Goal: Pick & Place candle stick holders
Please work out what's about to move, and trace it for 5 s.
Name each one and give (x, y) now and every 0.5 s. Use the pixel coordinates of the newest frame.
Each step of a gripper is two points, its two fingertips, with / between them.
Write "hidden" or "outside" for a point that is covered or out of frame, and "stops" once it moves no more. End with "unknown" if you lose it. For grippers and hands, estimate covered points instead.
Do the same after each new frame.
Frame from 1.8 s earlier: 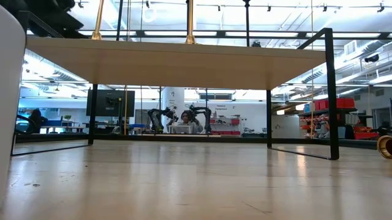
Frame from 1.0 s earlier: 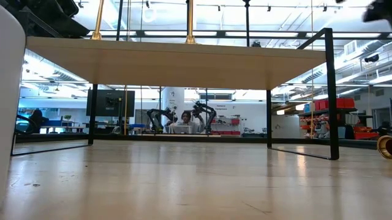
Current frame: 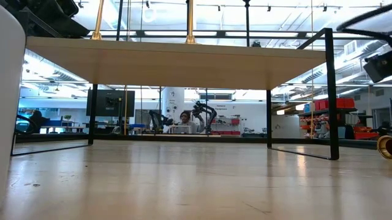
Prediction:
gold candlestick holder: (386, 147) (381, 147) (379, 146) (375, 145) (374, 145) (374, 145) (373, 145) (371, 144) (373, 135) (361, 71) hidden
robot's right gripper: outside outside outside outside (384, 136)/(376, 132) (384, 141)/(367, 133) outside/(379, 154) (389, 160)/(388, 159) outside (387, 98)/(387, 98) outside

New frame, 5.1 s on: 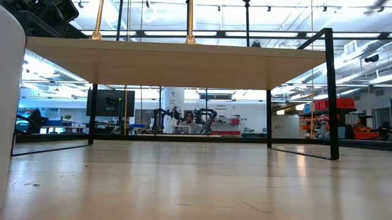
gold candlestick holder: hidden (326, 4) (312, 12) (293, 21) (274, 31) (272, 31) (269, 32) stops
robot's right gripper: outside outside outside outside outside outside outside (252, 5)/(252, 10) outside/(258, 3) outside/(274, 4) outside/(293, 4)

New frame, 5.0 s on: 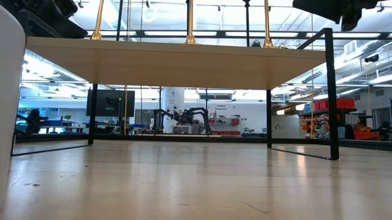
robot's left gripper: (97, 53)/(87, 41) (90, 31)/(80, 19) (98, 43)/(89, 32) (99, 37)/(88, 26) (99, 40)/(89, 30) (100, 43)/(89, 33) (98, 41)/(86, 30) (98, 41)/(86, 30) (98, 41)/(86, 30) (98, 42)/(86, 31) (100, 44)/(88, 34)
robot's right gripper: outside/(293, 4) outside outside outside/(318, 11) (311, 8)/(299, 26) (293, 39)/(287, 53) (294, 41)/(287, 56) (295, 40)/(287, 55) (312, 8)/(302, 26) outside/(314, 8) (320, 4)/(308, 19)

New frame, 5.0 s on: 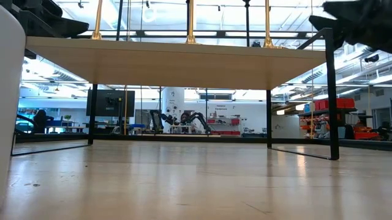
robot's left gripper: (100, 44)/(89, 34) (104, 49)/(96, 40) (107, 56)/(100, 47) (100, 44)/(89, 33) stops
robot's right gripper: (319, 6)/(308, 20) (314, 38)/(303, 46) (313, 51)/(303, 57) stops

